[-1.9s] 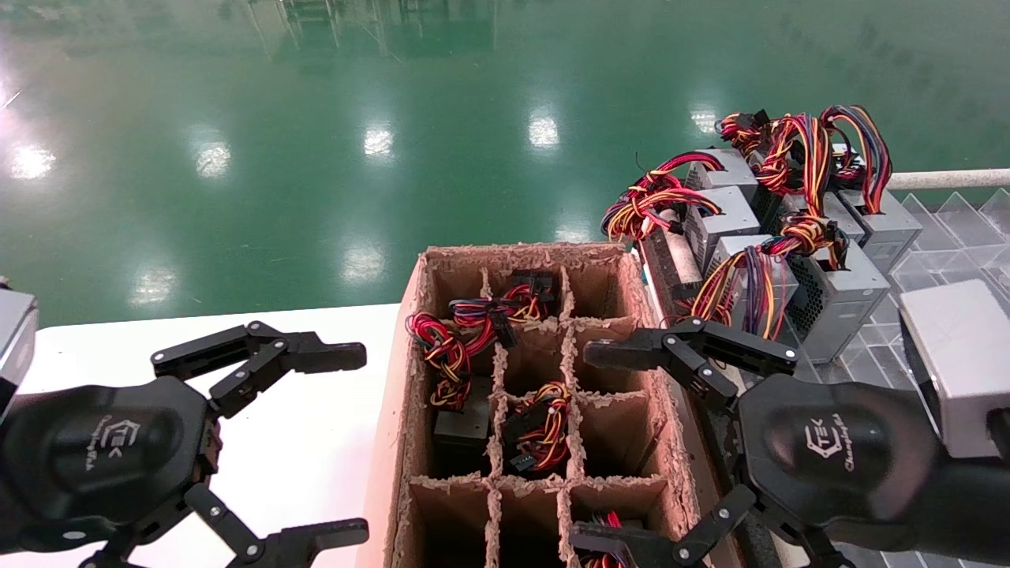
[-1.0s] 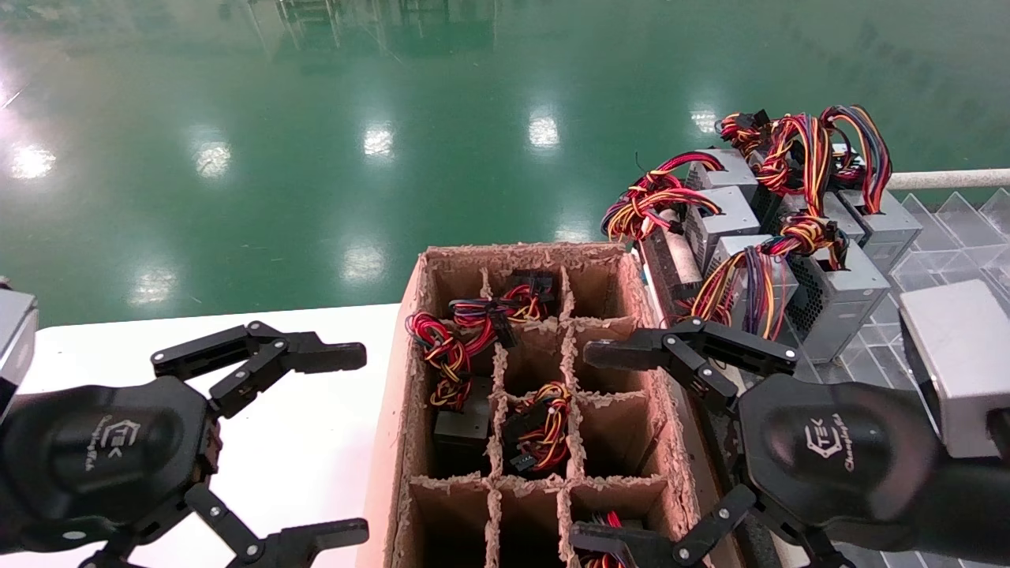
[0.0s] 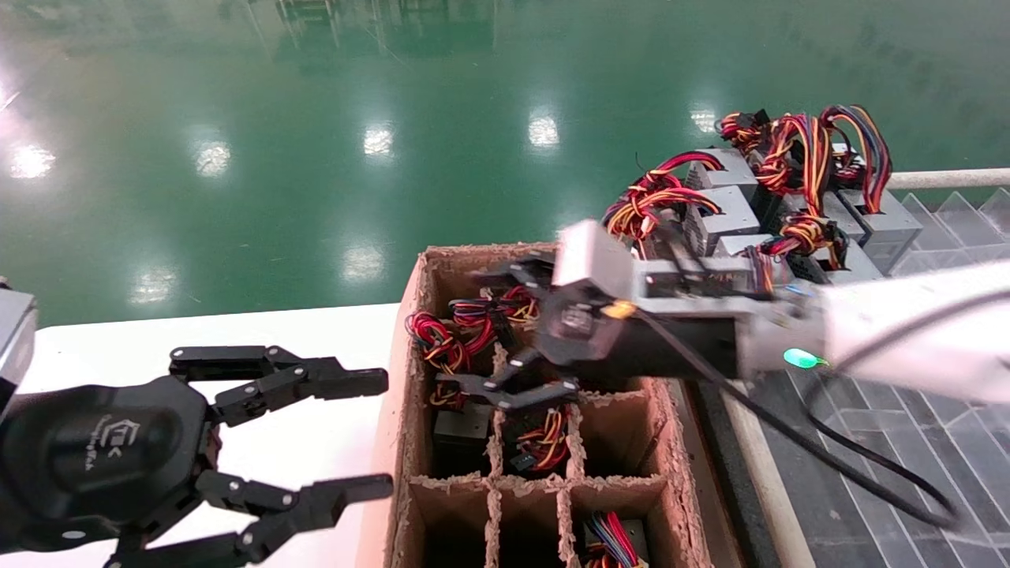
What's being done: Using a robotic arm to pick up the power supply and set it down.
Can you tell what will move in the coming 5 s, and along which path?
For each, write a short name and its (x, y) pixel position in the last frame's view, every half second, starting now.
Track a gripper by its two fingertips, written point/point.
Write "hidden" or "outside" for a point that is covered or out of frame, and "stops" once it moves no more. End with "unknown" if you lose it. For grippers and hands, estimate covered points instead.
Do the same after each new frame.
grey power supply with coloured cables: (459, 426) (459, 426) (458, 426) (457, 428) (457, 430) (465, 399) (510, 312) (652, 192) (831, 150) (976, 236) (977, 326)
robot's left gripper: (349, 470)/(351, 363) (362, 433)/(362, 392) (364, 417)/(364, 407) stops
robot's right gripper: (460, 370)/(481, 292) (434, 347)/(455, 289) (425, 345)/(438, 313) (413, 358)/(416, 348) (404, 384)/(405, 378) (433, 320)/(432, 314) (499, 195)/(496, 189) (648, 26)/(645, 18) outside outside outside

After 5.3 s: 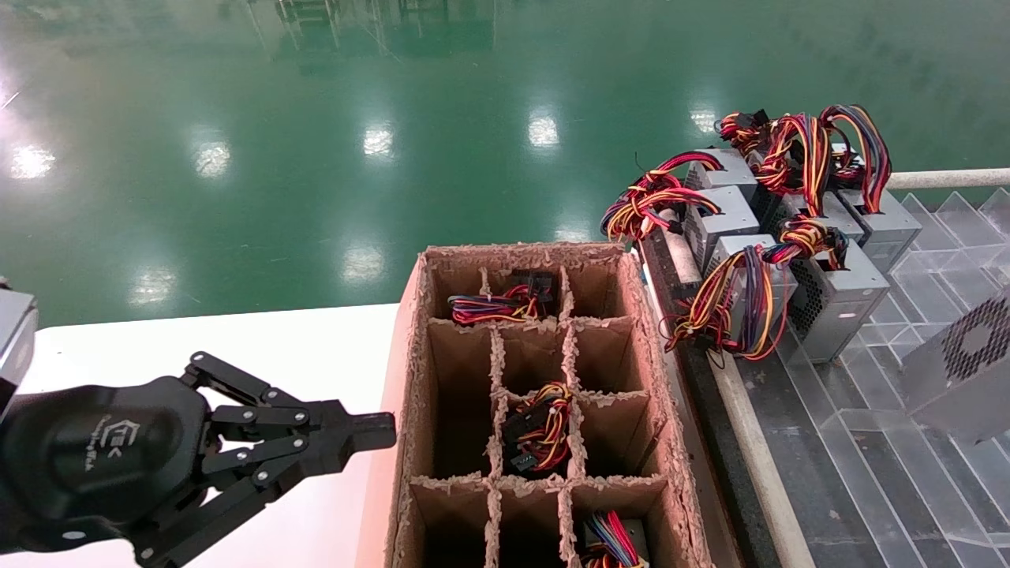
grey power supply with coloured cables: (969, 369) (964, 379) (963, 352) (940, 327) (967, 342) (945, 340) (938, 337) (939, 336) (945, 340) stops
robot's right gripper: outside outside (1003, 227)/(1002, 221) outside outside outside outside outside outside outside outside

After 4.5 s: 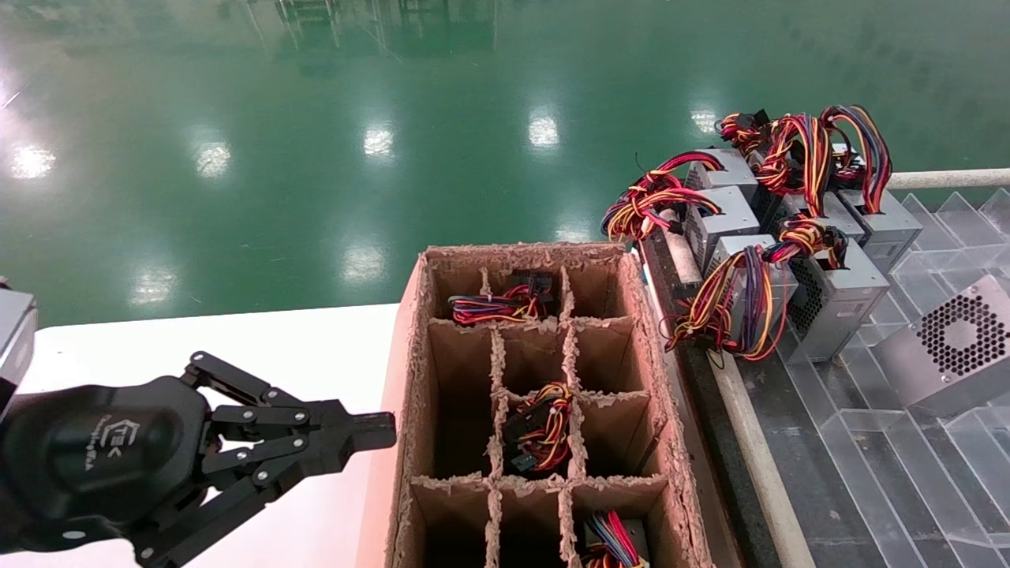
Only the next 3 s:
robot's right gripper: outside outside outside (995, 253)/(994, 248) (999, 225)/(995, 212) (992, 160)/(987, 111) (864, 228)/(860, 145)

